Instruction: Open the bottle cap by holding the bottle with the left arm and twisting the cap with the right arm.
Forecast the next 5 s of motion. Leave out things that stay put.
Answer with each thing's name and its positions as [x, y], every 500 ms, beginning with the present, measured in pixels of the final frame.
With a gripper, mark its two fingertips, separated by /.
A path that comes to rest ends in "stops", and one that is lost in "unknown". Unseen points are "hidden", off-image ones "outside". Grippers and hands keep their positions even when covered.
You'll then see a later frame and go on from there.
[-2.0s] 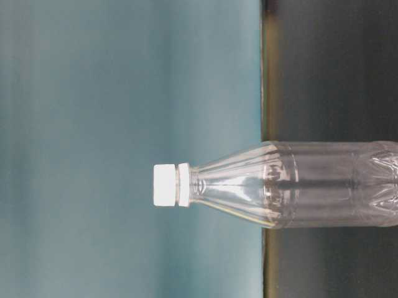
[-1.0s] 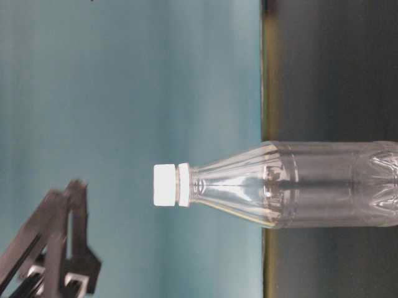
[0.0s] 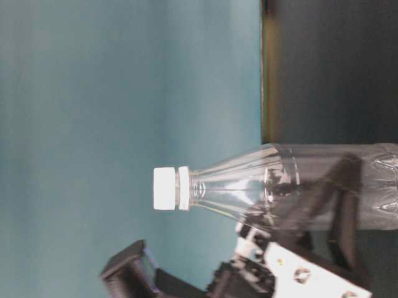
clear plastic bottle: [291, 187] [291, 193] [290, 197] [291, 195] [291, 194] [291, 193] [291, 192] stops
white bottle cap: [164, 188] [163, 197] [162, 202] [163, 199] [163, 196] [164, 195] [164, 193] [164, 190] stops
left gripper: outside outside [98, 100]/[58, 141] [117, 130]/[85, 186] [153, 157]/[132, 222] [171, 165]/[158, 215] [170, 172]/[164, 199] [166, 181]/[166, 183] [162, 191]/[170, 171] [163, 185]/[181, 154] [159, 177]/[173, 165]
right gripper: [353, 156]/[294, 182] [373, 160]/[321, 181] [382, 162]/[333, 181] [383, 162]/[333, 181] [383, 160]/[333, 179] [384, 160]/[333, 179] stops

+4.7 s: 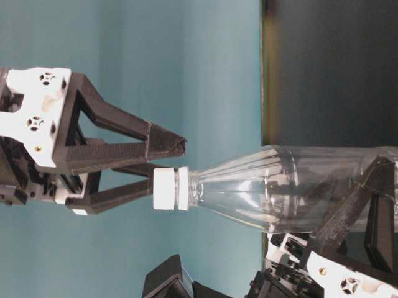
left gripper: [163, 183]/[185, 147] [156, 173]/[163, 179] [148, 164]/[141, 211] [151, 164]/[141, 215] [159, 170]/[155, 202] [167, 176]/[170, 189] [166, 188]/[173, 179] [165, 192]/[176, 175] [145, 187]/[161, 173] [99, 174]/[124, 169] [67, 168]/[35, 209]

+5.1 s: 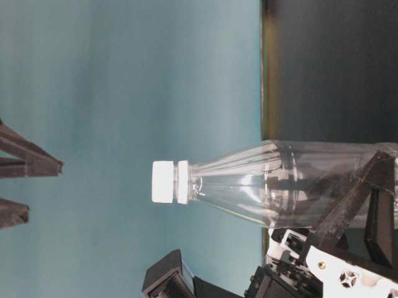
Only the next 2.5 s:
left gripper: [63, 168]/[29, 214] [133, 162]/[119, 212] [161, 164]/[153, 201] [178, 166]/[173, 189] [172, 173]/[174, 175] [167, 179]/[175, 165]

